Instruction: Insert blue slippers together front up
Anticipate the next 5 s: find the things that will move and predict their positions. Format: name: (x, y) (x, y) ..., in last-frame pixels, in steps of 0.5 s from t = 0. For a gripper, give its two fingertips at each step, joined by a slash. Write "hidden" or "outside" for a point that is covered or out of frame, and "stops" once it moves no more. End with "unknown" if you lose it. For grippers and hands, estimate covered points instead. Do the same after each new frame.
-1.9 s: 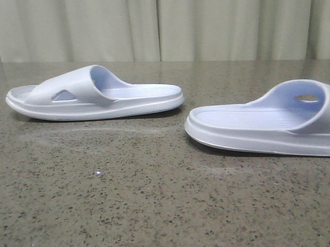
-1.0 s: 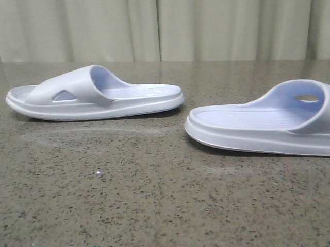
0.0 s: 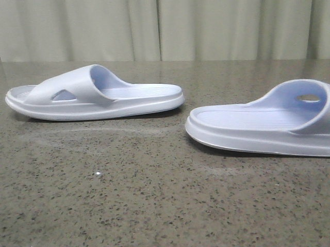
pale blue slipper: (295, 123) (295, 123) (295, 123) (295, 123) (295, 123) (295, 123) (295, 123) (292, 123) (285, 122) (282, 121) (281, 121)

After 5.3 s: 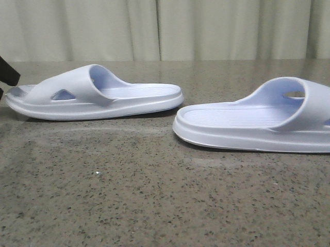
pale blue slipper: (94, 97) (95, 95) (96, 93) (71, 83) (76, 65) (82, 47) (88, 43) (85, 47) (79, 60) (80, 58) (80, 53)
pale blue slipper: (281, 121) (281, 121) (281, 121) (273, 101) (257, 25) (239, 16) (216, 23) (183, 37) (152, 54) (142, 54) (141, 53)
left gripper: (17, 81)/(1, 96) (21, 87)/(8, 100) (26, 94)/(15, 104) outside outside (6, 38)/(1, 49) (14, 32)/(3, 43) (15, 28)/(4, 39) (15, 28)/(4, 39) (19, 25)/(7, 38) (18, 20)/(6, 33)
right gripper: outside outside outside outside outside outside (294, 9)/(305, 17) (255, 30)/(266, 39) (216, 53)/(226, 61) (205, 55)/(215, 64) outside

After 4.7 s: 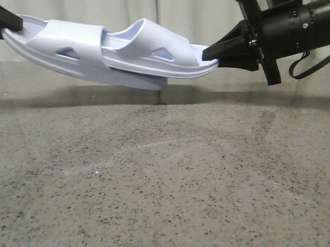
pale blue slipper: (81, 56) (79, 52) (85, 67) (89, 87) (89, 90) stops
pale blue slipper: (140, 52) (143, 54) (147, 66) (141, 68) (140, 67) (138, 66) (138, 66) (138, 66) (139, 66) stops
left gripper: (21, 24)/(9, 37) (16, 16)/(4, 30) (22, 40)/(9, 51) (24, 67)/(8, 77) (24, 38)/(3, 51) outside outside outside outside outside outside

